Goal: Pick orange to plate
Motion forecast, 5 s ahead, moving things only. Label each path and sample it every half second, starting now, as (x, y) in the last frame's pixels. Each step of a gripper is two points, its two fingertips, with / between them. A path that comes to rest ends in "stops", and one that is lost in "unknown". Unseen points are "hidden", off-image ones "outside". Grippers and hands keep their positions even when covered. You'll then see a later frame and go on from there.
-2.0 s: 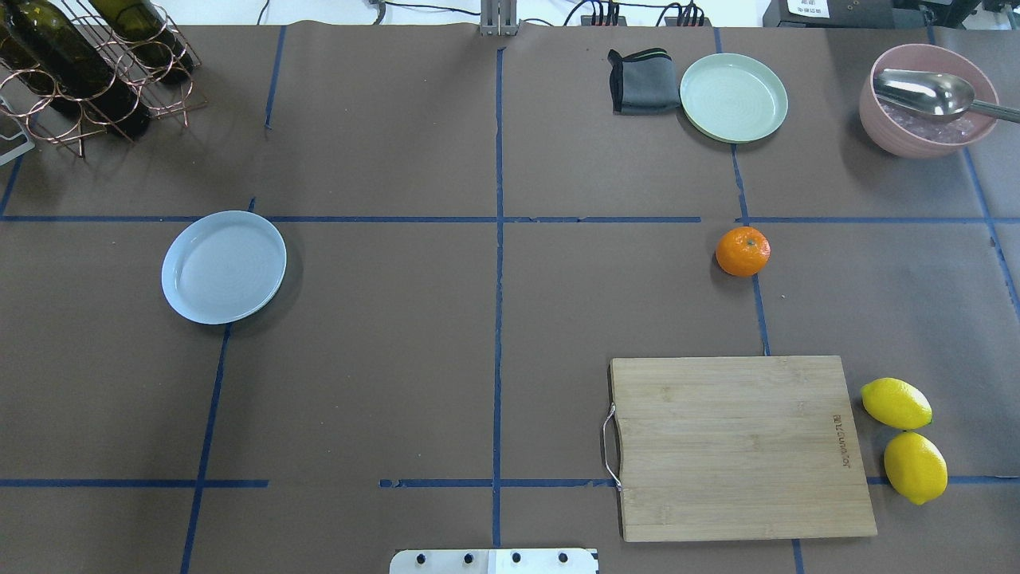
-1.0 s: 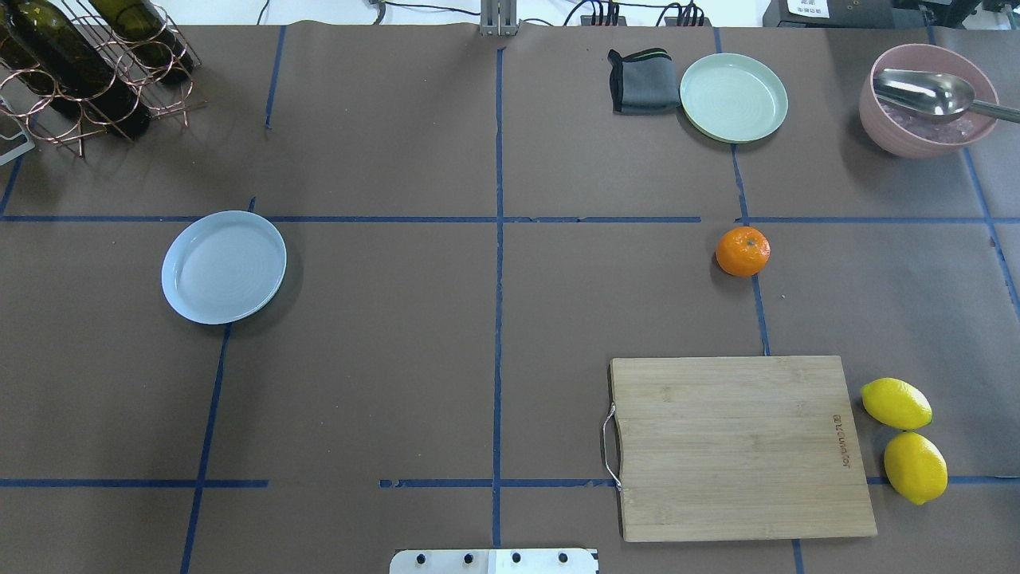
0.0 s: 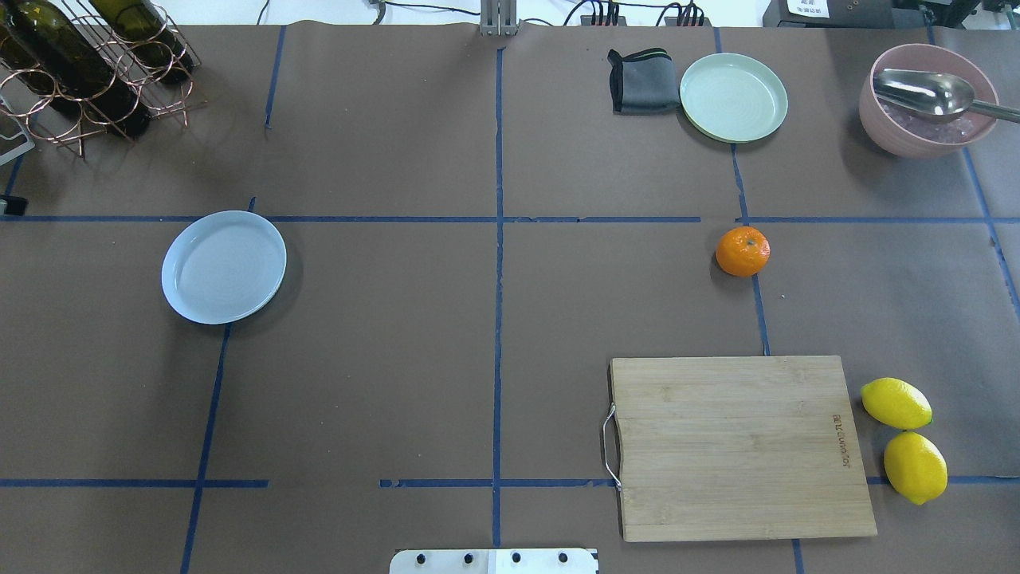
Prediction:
light blue plate: (225, 266) (225, 266) (225, 266) (227, 269) (248, 265) (337, 248) (469, 249) (484, 259) (492, 271) stops
robot's left gripper: outside/(30, 210) (101, 243)/(146, 253) (161, 264)/(184, 266) (168, 267)/(186, 268) (190, 261)/(191, 261) (280, 213)/(282, 213) (412, 239)/(414, 239) (433, 257)/(436, 257) (403, 249)/(452, 250) (255, 163)/(315, 178) outside/(26, 142)
robot's right gripper: outside outside outside outside outside outside outside outside outside outside (979, 177)/outside

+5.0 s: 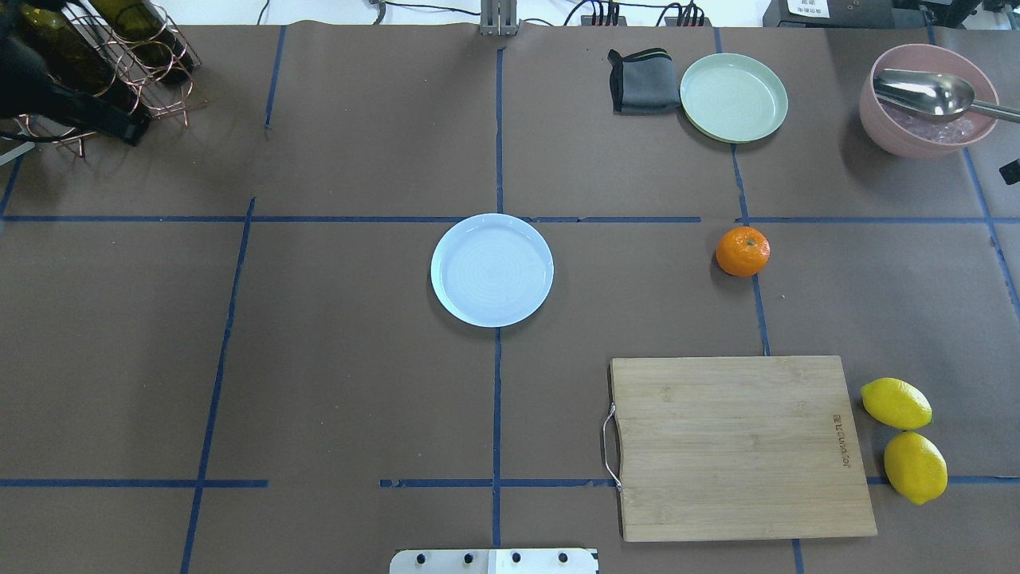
orange: (743, 252) (743, 252) (743, 252) (743, 252) (743, 252) (741, 251) (712, 239) (626, 223) (529, 232) (499, 252) (496, 257)
robot's left gripper: outside/(1, 146) outside outside stops
robot's right gripper: (968, 176)/outside (871, 191)/(928, 176) (765, 222)/(824, 206) (725, 240)/(781, 227) (720, 262)/(774, 247) (718, 271)/(771, 256) (699, 256)/(741, 244) (607, 229)/(652, 224) (500, 241)/(545, 241) (480, 258)/(524, 258) (475, 269)/(520, 268)

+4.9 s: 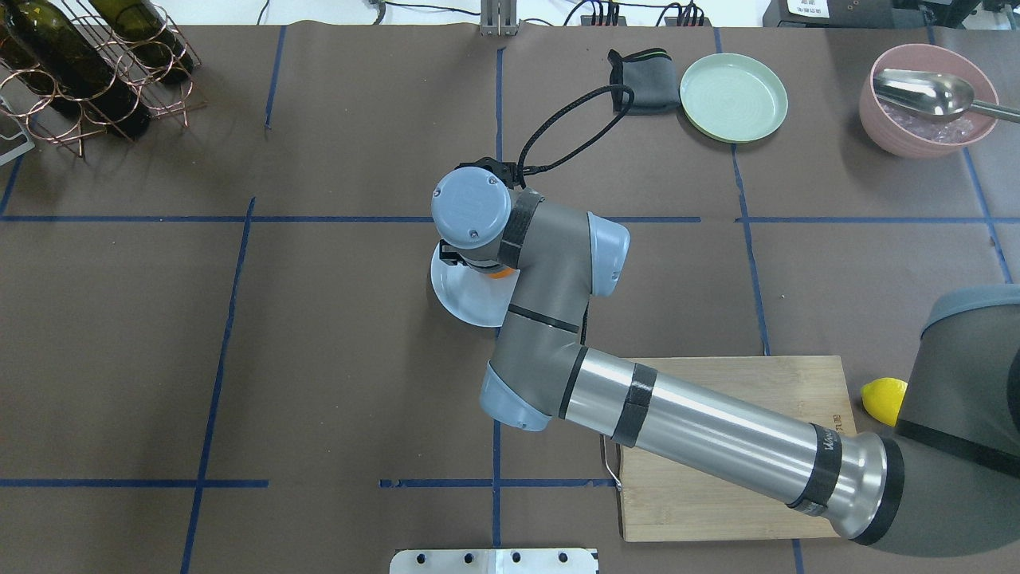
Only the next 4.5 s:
robot's right gripper: (476, 266)/(520, 266) (478, 235)/(535, 232) (636, 147)/(697, 133) (938, 118)/(994, 85) outside outside outside outside stops

